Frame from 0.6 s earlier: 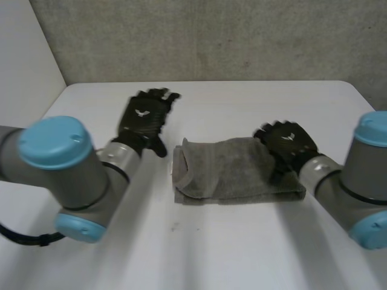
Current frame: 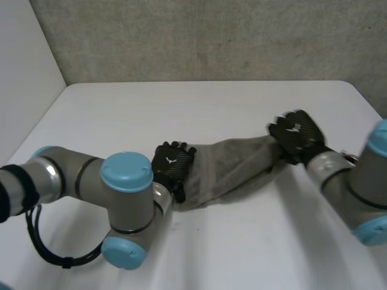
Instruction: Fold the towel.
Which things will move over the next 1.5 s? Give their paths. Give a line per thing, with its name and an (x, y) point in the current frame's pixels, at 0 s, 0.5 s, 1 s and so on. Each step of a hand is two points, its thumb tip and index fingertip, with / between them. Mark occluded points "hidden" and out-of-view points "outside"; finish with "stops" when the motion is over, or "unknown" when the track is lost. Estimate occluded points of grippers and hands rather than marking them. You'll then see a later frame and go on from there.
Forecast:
gray towel: (227, 170) (211, 172) (201, 173) (198, 172)
left robot hand: (181, 201)/(194, 150) (145, 156)/(153, 97) (148, 162)/(153, 107) (172, 194)/(175, 149)
right robot hand: (280, 159)/(270, 129) (222, 168)/(199, 127) (210, 180)/(188, 135) (226, 192)/(212, 149)

